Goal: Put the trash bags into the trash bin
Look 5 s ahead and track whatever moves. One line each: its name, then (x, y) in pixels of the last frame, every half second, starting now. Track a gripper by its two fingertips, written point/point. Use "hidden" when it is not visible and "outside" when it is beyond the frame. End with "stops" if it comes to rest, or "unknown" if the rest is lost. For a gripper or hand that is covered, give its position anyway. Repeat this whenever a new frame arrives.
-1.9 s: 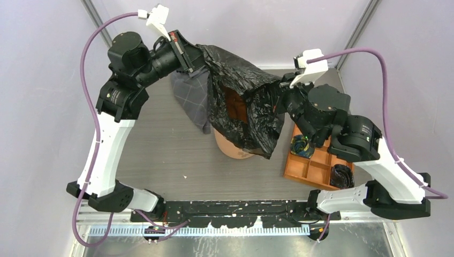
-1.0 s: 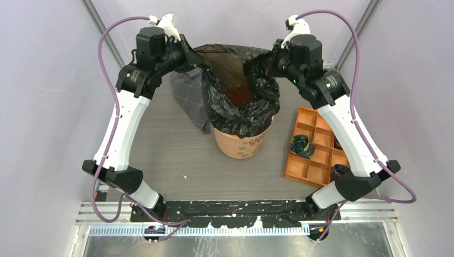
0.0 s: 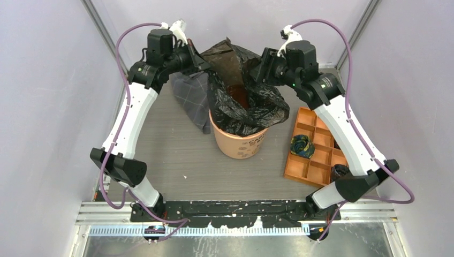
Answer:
black trash bag: (244, 89) (245, 91) (245, 90) (245, 89) (243, 89) (241, 91) (238, 92) (237, 93) stops
robot's left gripper: (210, 65)/(210, 65) (217, 68)/(217, 68) (220, 71)/(221, 70) (224, 66)/(225, 66) (218, 68)/(222, 67) (199, 75)/(213, 73) (198, 100)/(212, 98) (202, 109)/(215, 108) (206, 111)/(207, 111) stops
robot's right gripper: (251, 72)/(265, 74) (250, 92)/(272, 88) (233, 115)/(249, 108) (243, 106)/(244, 105) (230, 117)/(233, 115) (215, 126)/(229, 119) (204, 138)/(217, 129) (196, 145)/(213, 134) (202, 137)/(221, 127) (245, 119)/(265, 114) (262, 123)/(282, 121)

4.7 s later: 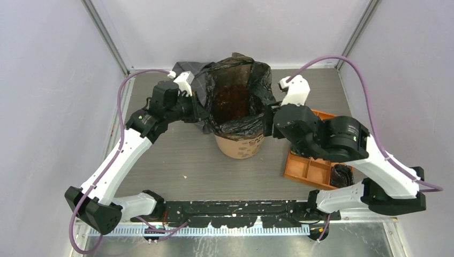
black trash bag: (237, 97) (236, 96) (235, 95) (236, 95) (238, 95) (242, 98) (244, 104) (243, 107) (243, 109) (244, 114) (243, 114)
robot's left gripper: (208, 113)/(209, 113) (208, 112)/(210, 112) (211, 107)/(212, 107) (211, 107)/(212, 107) (211, 106)/(212, 106) (208, 113)/(208, 113) (205, 122)/(205, 122) (201, 121)/(202, 121) (204, 126)/(204, 126) (202, 127)/(202, 127) (199, 123)/(206, 123)
robot's right gripper: (263, 118)/(281, 115) (264, 118)/(278, 117) (256, 109)/(262, 110) (268, 111)/(276, 112) (278, 113)/(278, 113) (288, 123)/(288, 123) (282, 133)/(282, 133) (281, 133)/(281, 133) (279, 138)/(279, 138) (282, 142)/(282, 142) (278, 138)/(288, 139)

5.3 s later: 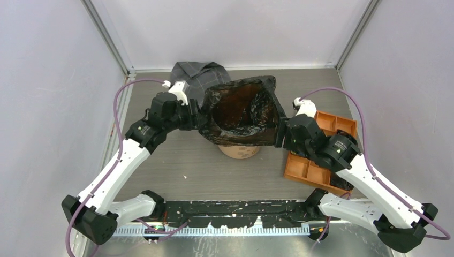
robot's left gripper: (196, 119)/(206, 119) (196, 106)/(209, 107) (204, 100)/(208, 100) (204, 94)/(204, 94) (205, 97)/(206, 97) (208, 103)/(208, 103) (208, 106)/(209, 106) (209, 109)/(209, 109) stops
robot's right gripper: (275, 136)/(292, 137) (273, 122)/(291, 121) (276, 101)/(279, 100) (277, 91)/(277, 91) (272, 92)/(273, 92) (275, 95)/(275, 95) (275, 100)/(277, 100) (274, 101)/(281, 102) (277, 97)/(291, 100) (270, 110)/(282, 113) (272, 116)/(275, 117)

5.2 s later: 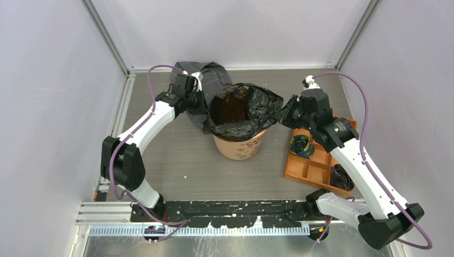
robot's right gripper: (275, 116)/(276, 116) (279, 129)/(279, 129) (277, 134)/(277, 134) (276, 134)/(284, 137) (270, 133)/(276, 136) (264, 139)/(271, 142) (267, 139)/(275, 144) (270, 140)/(270, 140) (273, 145)/(276, 146) (277, 120)/(287, 124) (274, 108)/(283, 111)

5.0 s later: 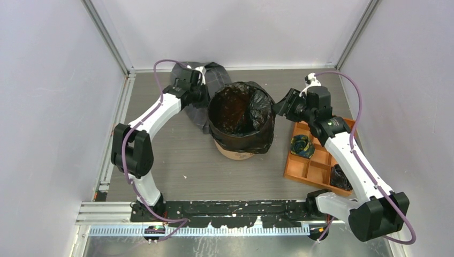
robot's right gripper: (274, 107)/(282, 111) (273, 105)/(279, 108) (277, 110)/(278, 111) (277, 118)/(277, 118) (280, 107)/(290, 112) (256, 94)/(264, 95) (235, 112)/(238, 112) (243, 128)/(245, 127) (246, 131)/(246, 131) (245, 136)/(245, 136) (244, 140)/(244, 140)

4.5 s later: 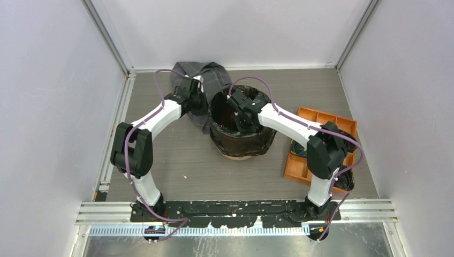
robot's left gripper: (210, 113)/(211, 112) (210, 113)/(211, 112) (207, 109)/(211, 108) (202, 101)/(209, 100) (196, 95)/(207, 93) (205, 108)/(216, 107) (205, 110)/(214, 110) (207, 109)/(214, 109) stops
robot's right gripper: (245, 137)/(245, 137) (244, 140)/(245, 140) (246, 145)/(246, 145) (245, 146)/(245, 146) (242, 146)/(243, 146) (241, 145)/(241, 145) (239, 143)/(239, 142) (241, 142)/(241, 142) (242, 141)/(242, 141) (241, 138)/(241, 138) (242, 132)/(242, 132)

